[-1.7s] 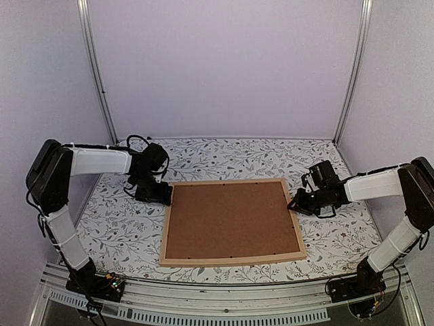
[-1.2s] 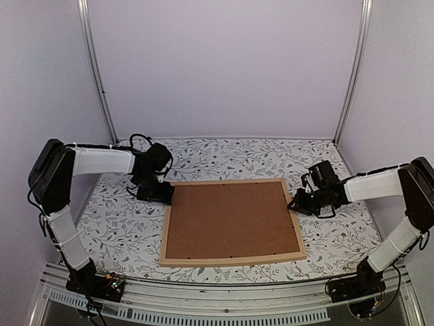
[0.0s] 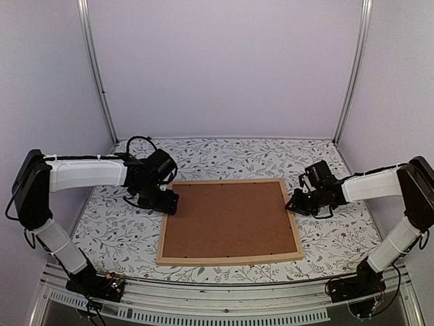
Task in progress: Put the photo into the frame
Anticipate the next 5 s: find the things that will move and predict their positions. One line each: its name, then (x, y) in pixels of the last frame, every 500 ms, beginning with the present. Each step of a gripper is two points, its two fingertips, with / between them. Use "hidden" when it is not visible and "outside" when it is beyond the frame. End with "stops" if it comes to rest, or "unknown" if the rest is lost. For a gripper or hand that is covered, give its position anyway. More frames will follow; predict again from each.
robot's left gripper: (155, 207)/(175, 212) (140, 229)/(161, 232) (144, 231)/(164, 235) (146, 233)/(166, 237) (149, 233)/(170, 237) (140, 229)/(161, 235) (143, 229)/(164, 235) (145, 230)/(167, 236) (148, 229)/(169, 237) (147, 200)/(169, 202) (162, 176)/(181, 177)

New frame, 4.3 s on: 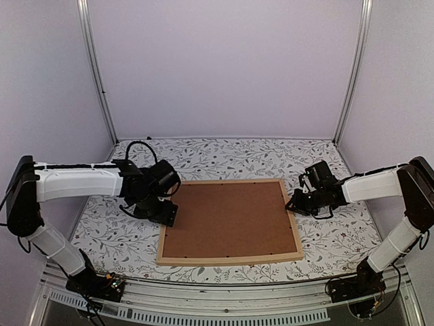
robot's left gripper: (150, 217)/(172, 222) (158, 177)/(178, 177) (166, 179)/(185, 181) (168, 181)/(186, 184) (168, 181)/(187, 184) (169, 182)/(188, 186) (168, 183)/(187, 187) (163, 186)/(182, 191) (158, 178)/(178, 182) (158, 191)/(177, 194) (204, 213)/(220, 226)
robot's right gripper: (287, 208)/(290, 209) (286, 207)/(290, 209) (285, 207)/(289, 208) (285, 207)/(288, 207) (284, 207)/(288, 208) (284, 207)/(288, 208) (284, 207)/(288, 208) (283, 207)/(287, 208) (283, 207)/(286, 208) (283, 208)/(289, 209) (278, 200)/(282, 201)

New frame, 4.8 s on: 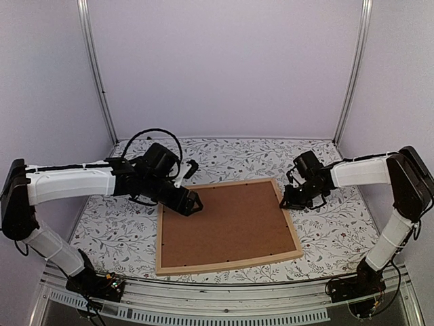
wooden picture frame with cat photo: (223, 221) (221, 218) (220, 215) (219, 214) (218, 209) (217, 210) (218, 206) (216, 202) (214, 199) (212, 194) (210, 192)
robot's left gripper: (183, 199)/(201, 207) (231, 232)/(242, 251) (244, 245)/(249, 259) (247, 250)/(248, 254) (246, 239)/(248, 242) (243, 243)/(244, 247) (238, 231)/(246, 247) (233, 219)/(242, 242) (229, 220)/(233, 233) (231, 216)/(232, 223) (230, 207)/(232, 216)
robot's right gripper: (282, 206)/(286, 206) (276, 195)/(284, 197) (284, 193)/(294, 195) (284, 214)/(298, 219) (283, 216)/(296, 223) (285, 222)/(289, 226) (285, 215)/(289, 219) (284, 205)/(288, 210) (284, 203)/(288, 208) (282, 201)/(288, 208) (292, 184)/(301, 194)

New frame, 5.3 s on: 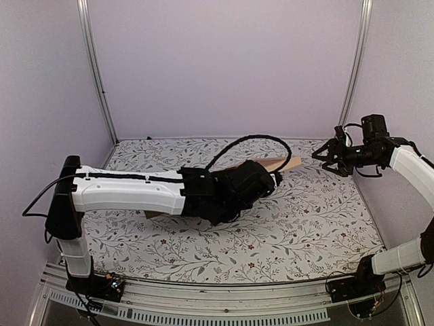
wooden picture frame with cat photo: (212, 179) (222, 133) (200, 140) (191, 156) (206, 174) (220, 185) (226, 194) (225, 199) stops
robot's left gripper: (238, 172)/(240, 181) (238, 107)/(244, 115) (204, 96)/(212, 99) (167, 114)/(172, 110) (176, 148)/(179, 144) (187, 161)/(189, 157) (186, 187)/(192, 176) (180, 194)/(190, 182) (156, 167)/(176, 159) (117, 133)/(142, 129) (104, 144)/(130, 142)
robot's right gripper: (313, 156)/(323, 166) (315, 160)/(325, 170) (316, 164)/(326, 174) (314, 168)/(324, 179) (313, 172)/(322, 183) (312, 174)/(320, 185) (311, 177)/(319, 188) (307, 182)/(318, 192) (304, 174)/(320, 181) (300, 162)/(321, 165) (307, 158)/(329, 158)

